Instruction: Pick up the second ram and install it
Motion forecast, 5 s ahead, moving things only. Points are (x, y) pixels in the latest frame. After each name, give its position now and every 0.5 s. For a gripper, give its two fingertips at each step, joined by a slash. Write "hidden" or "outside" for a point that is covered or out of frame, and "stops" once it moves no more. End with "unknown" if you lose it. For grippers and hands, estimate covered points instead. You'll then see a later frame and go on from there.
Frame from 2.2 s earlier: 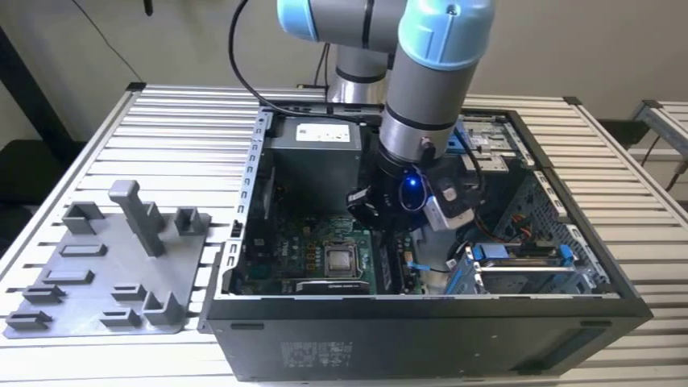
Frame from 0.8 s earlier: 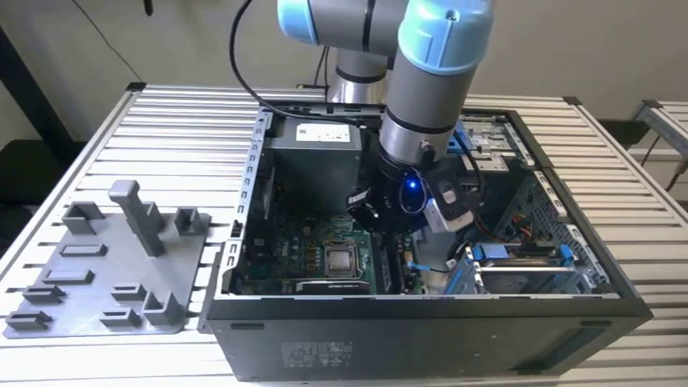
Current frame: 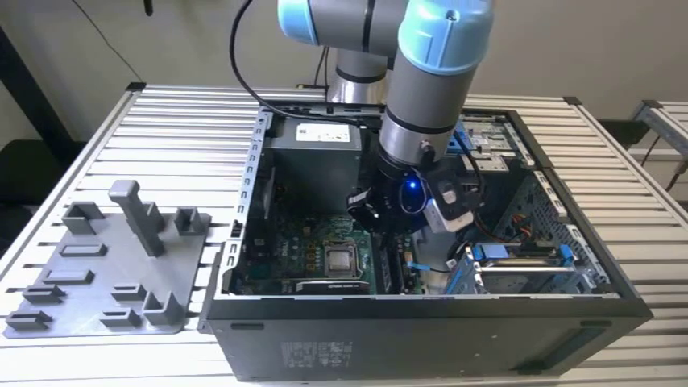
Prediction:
gripper: (386, 244)/(384, 244) (386, 245)/(383, 245) (385, 246)/(383, 246) (385, 246)/(383, 246) (385, 246)/(383, 246) (389, 246)/(379, 246) (392, 246)/(376, 246) (394, 240)/(378, 240) (396, 232)/(379, 232) (395, 231)/(380, 231) (388, 231)/(387, 231)

